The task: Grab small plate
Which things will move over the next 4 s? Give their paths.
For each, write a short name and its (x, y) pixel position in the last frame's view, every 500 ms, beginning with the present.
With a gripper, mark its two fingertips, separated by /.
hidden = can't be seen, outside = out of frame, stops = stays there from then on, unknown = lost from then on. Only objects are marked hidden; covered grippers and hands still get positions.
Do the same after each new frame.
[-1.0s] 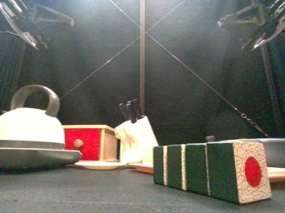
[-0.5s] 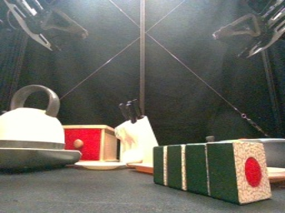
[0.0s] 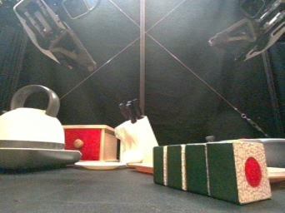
robot's left gripper: (91, 57)/(91, 57) (115, 108)/(104, 100) (120, 122)/(109, 125) (116, 117)/(108, 135) (112, 141)/(105, 162) (109, 150)/(103, 170) (109, 152)/(104, 173) (107, 159)/(104, 170) (105, 146)/(104, 154)
robot's right gripper: (215, 38)/(215, 38) (218, 45)/(218, 45) (219, 49)/(219, 49) (220, 49)/(220, 49) (221, 51)/(221, 51) stops

